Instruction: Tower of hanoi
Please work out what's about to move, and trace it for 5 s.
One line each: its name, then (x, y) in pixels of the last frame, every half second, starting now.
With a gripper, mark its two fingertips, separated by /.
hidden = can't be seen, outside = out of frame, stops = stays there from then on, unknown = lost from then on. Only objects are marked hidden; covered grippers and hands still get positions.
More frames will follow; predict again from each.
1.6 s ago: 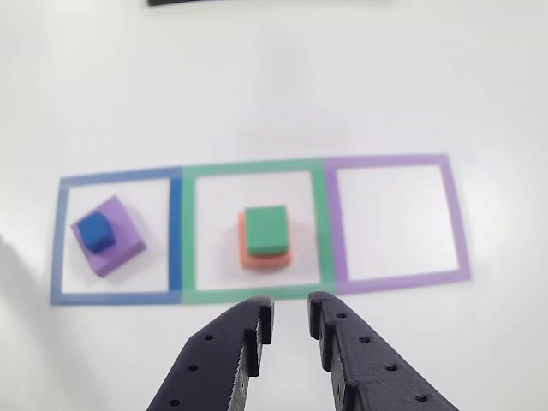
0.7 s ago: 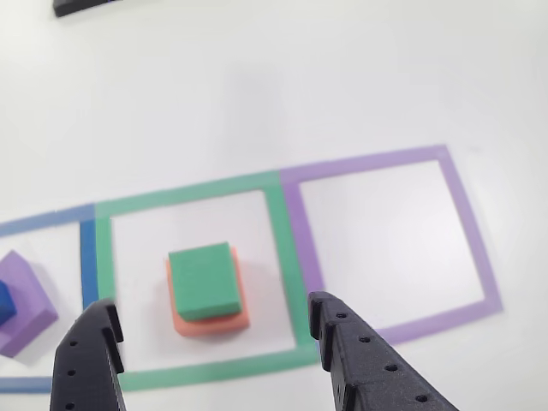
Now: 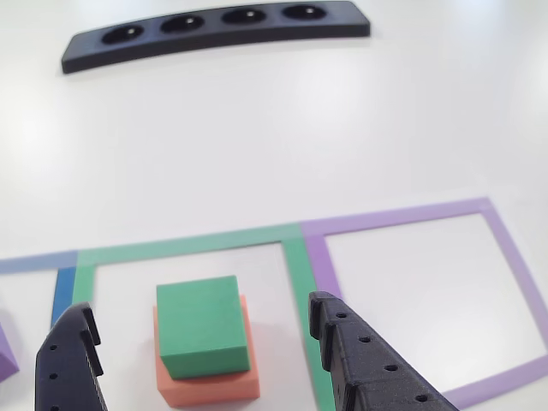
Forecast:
green cube: (203, 328) (207, 305) (216, 298) (225, 309) (229, 310) (238, 310) (246, 309) stops
small blue cube: hidden hidden hidden hidden hidden hidden hidden hidden (13, 287) (8, 304) (0, 332)
salmon orange block: (206, 352) (210, 336) (217, 334) (225, 346) (228, 350) (236, 352) (244, 354) (240, 335) (230, 301) (192, 287) (136, 288)
black robot gripper: (83, 304)/(315, 294) (83, 303)/(315, 294) (83, 303)/(315, 294) (83, 303)/(315, 294) (97, 302)/(315, 294) (132, 298)/(316, 294) (167, 295)/(317, 294) (181, 294)/(317, 294) stops

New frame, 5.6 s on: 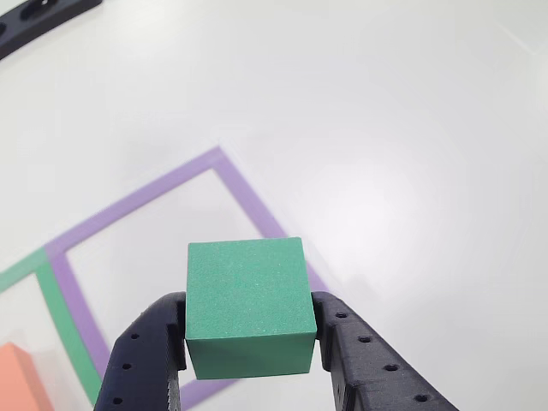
green cube: (250, 309) (250, 309) (250, 308) (250, 307) (250, 308) (249, 309) (246, 320) (262, 342) (368, 296) (474, 250) (535, 284)
small blue cube: hidden hidden hidden hidden hidden hidden hidden hidden hidden (187, 182) (180, 213)
salmon orange block: (4, 390) (0, 409) hidden hidden hidden hidden hidden (33, 396) (177, 323) (322, 250) (392, 270)
black robot gripper: (181, 294)/(317, 294) (181, 293)/(317, 293) (181, 292)/(317, 292) (181, 292)/(317, 292) (181, 292)/(317, 292) (167, 294)/(316, 292) (134, 297)/(315, 292) (217, 295)/(315, 294) (238, 296)/(315, 294) (259, 297)/(315, 294) (170, 299)/(315, 294)

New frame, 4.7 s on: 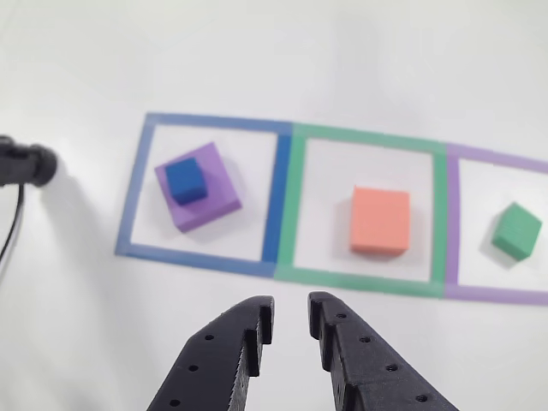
green cube: (516, 232) (546, 319) hidden hidden hidden hidden hidden hidden hidden hidden hidden
small blue cube: (187, 182) (176, 234) (172, 305) (195, 287) (206, 306) (222, 319) (248, 319) (266, 324) stops
salmon orange block: (379, 221) (400, 303) (452, 391) (516, 396) (536, 405) (546, 409) hidden hidden hidden hidden hidden
black robot gripper: (267, 298)/(315, 294) (105, 300)/(315, 294) (55, 308)/(315, 294) (55, 308)/(315, 294) (55, 308)/(315, 294) (55, 308)/(315, 294) (82, 304)/(316, 294) (160, 295)/(317, 294) (196, 295)/(317, 294) (218, 295)/(317, 294) (218, 295)/(317, 294)

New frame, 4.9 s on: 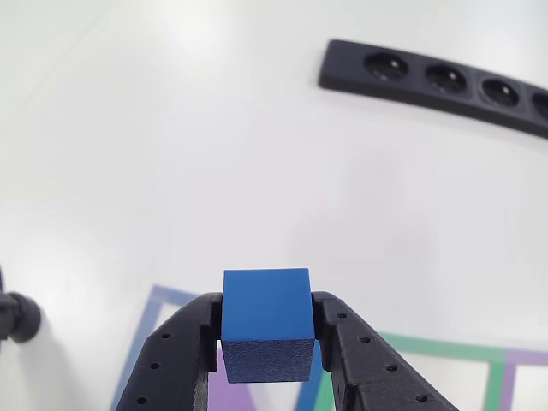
green cube: hidden (417, 275) (329, 243) (245, 275) (231, 310) (232, 340) (233, 371) (247, 377) (251, 381) (267, 366) (266, 370)
salmon orange block: hidden (270, 300) (177, 296) (72, 367) hidden hidden hidden hidden hidden hidden hidden

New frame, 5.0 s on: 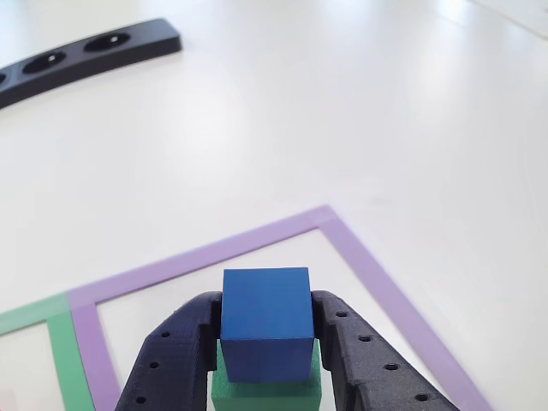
green cube: (266, 370) (266, 385) (271, 388) (325, 289) (386, 158) (401, 161) (419, 215) (453, 245) (480, 262) (501, 270) (539, 256)
small blue cube: (267, 325) (267, 352) (273, 371) (328, 283) (392, 151) (408, 151) (432, 198) (469, 219) (497, 229) (520, 233) (544, 214)
salmon orange block: hidden hidden hidden (156, 336) (239, 201) (239, 197) (213, 258) (203, 296) (194, 320) (184, 335) (209, 316)
black robot gripper: (218, 294)/(317, 293) (171, 295)/(316, 293) (119, 298)/(315, 294) (131, 300)/(315, 294) (225, 295)/(315, 294) (176, 299)/(315, 294) (73, 305)/(315, 294) (62, 307)/(315, 294) (57, 307)/(315, 294) stops

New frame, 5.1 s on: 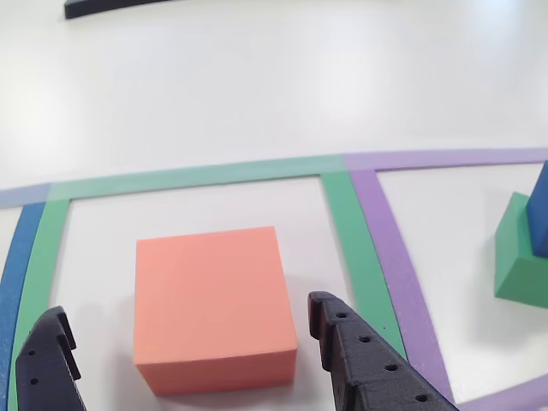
green cube: (546, 253) (546, 237) (546, 239) (483, 371) (463, 281) (496, 265) hidden hidden hidden hidden hidden
small blue cube: (546, 210) (546, 193) (546, 195) (507, 359) (474, 277) (508, 260) hidden hidden hidden hidden hidden
salmon orange block: (215, 312) (217, 295) (232, 290) stops
black robot gripper: (57, 307)/(315, 294) (126, 297)/(315, 294) (144, 295)/(321, 294) stops

